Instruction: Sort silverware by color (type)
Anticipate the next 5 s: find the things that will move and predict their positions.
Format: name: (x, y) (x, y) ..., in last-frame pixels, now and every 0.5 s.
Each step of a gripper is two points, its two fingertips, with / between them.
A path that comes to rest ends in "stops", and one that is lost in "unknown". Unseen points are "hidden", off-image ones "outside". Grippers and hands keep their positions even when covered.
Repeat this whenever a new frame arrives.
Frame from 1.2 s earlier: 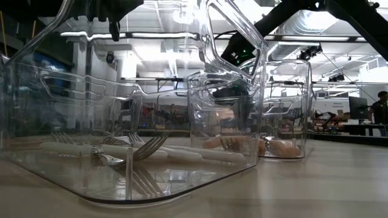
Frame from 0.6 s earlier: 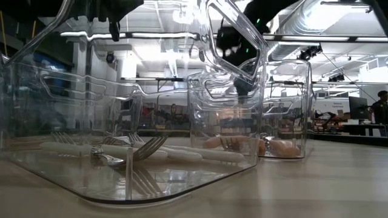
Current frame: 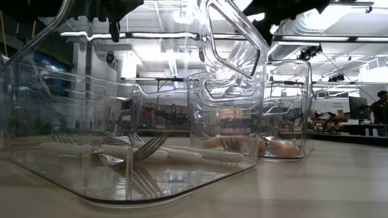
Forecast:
robot's left gripper: outside outside outside outside outside outside outside (104, 3)/(103, 3) (106, 44)/(106, 44) (105, 43)/(105, 43) (104, 40)/(104, 40)
robot's right gripper: (235, 27)/(235, 37) outside outside outside outside outside (304, 7)/(304, 7) (318, 25)/(318, 25) (320, 51)/(320, 51) (319, 58)/(319, 58) (323, 37)/(323, 37)

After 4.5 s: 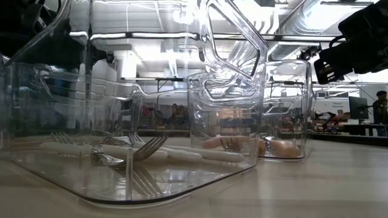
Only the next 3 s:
robot's right gripper: (319, 58)/(319, 58) (323, 37)/(323, 37) (322, 38)/(322, 38) stops

